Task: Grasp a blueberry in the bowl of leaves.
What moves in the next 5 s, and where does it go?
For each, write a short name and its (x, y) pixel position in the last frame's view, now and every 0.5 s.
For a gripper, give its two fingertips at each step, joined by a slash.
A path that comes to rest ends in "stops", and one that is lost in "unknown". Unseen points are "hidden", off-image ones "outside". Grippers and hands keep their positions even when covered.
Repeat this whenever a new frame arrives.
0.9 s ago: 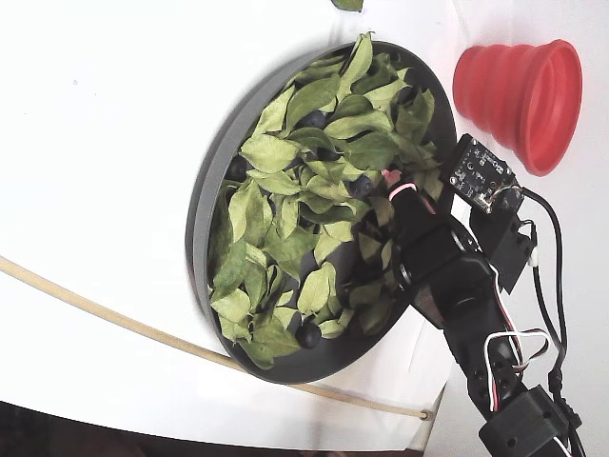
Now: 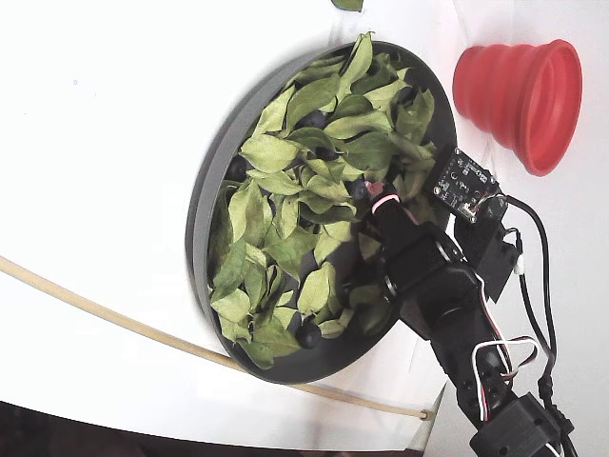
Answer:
dark blueberry: (359, 189) (359, 189) (359, 189) (359, 189) (359, 189) (355, 189) (352, 189) (348, 192) (344, 194) stops
gripper: (400, 208)/(390, 196) (407, 205)/(398, 194) (421, 201)/(413, 189) (402, 207)/(394, 194) (397, 201)/(390, 187) (374, 209)/(367, 194) (382, 194)/(376, 179) (366, 200)/(360, 185) (363, 199)/(358, 186) (363, 200)/(361, 195) (364, 200)/(362, 196)

